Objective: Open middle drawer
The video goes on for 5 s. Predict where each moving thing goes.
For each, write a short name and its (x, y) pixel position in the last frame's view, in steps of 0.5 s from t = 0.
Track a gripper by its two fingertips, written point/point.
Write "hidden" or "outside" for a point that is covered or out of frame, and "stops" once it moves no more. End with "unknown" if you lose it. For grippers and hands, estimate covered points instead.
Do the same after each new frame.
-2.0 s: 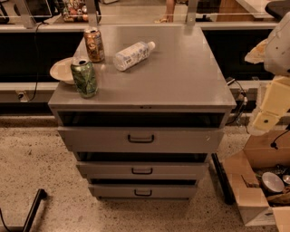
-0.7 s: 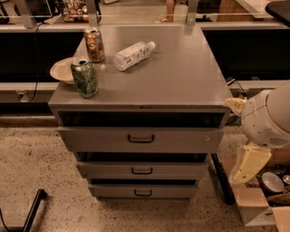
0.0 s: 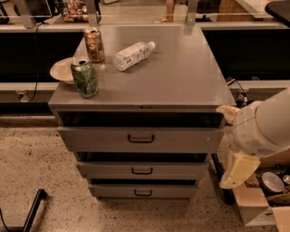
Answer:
robot gripper: (217, 109)/(222, 186) (202, 135)/(202, 210) (198, 155)/(194, 222) (192, 157)/(192, 221) (187, 160)/(189, 218) (182, 162)/(185, 215) (176, 162)/(180, 211) (175, 160)/(178, 207) (176, 157)/(178, 201) (179, 155)/(179, 197) (179, 156)/(178, 191)

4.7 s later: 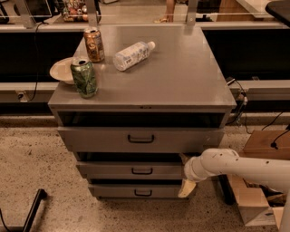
grey drawer with black handle: (142, 167) (142, 167) (142, 169) (142, 171) (142, 173) (142, 175) (142, 176) stops
robot gripper: (180, 154)/(179, 196) (179, 157)/(177, 189) (177, 162)/(174, 185) (174, 167)/(173, 182) (173, 172)/(173, 187) (173, 172)/(173, 195) (175, 165)/(175, 200) (175, 161)/(175, 205) (173, 169)/(174, 208) (172, 177)/(173, 213) (171, 180)/(173, 219)

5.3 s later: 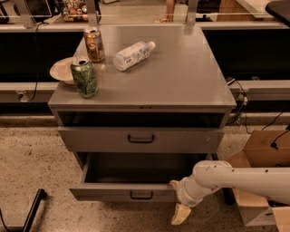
grey drawer with black handle: (142, 179) (142, 184) (142, 192) stops
robot gripper: (170, 183)/(173, 223) (169, 193)/(173, 230) (170, 209)/(178, 230) (174, 201)/(180, 230) (177, 193)/(182, 230) (169, 186)/(174, 220) (162, 178)/(165, 207) (161, 180)/(162, 192) (160, 188)/(161, 190) (157, 197)/(158, 200) (155, 207)/(156, 210)

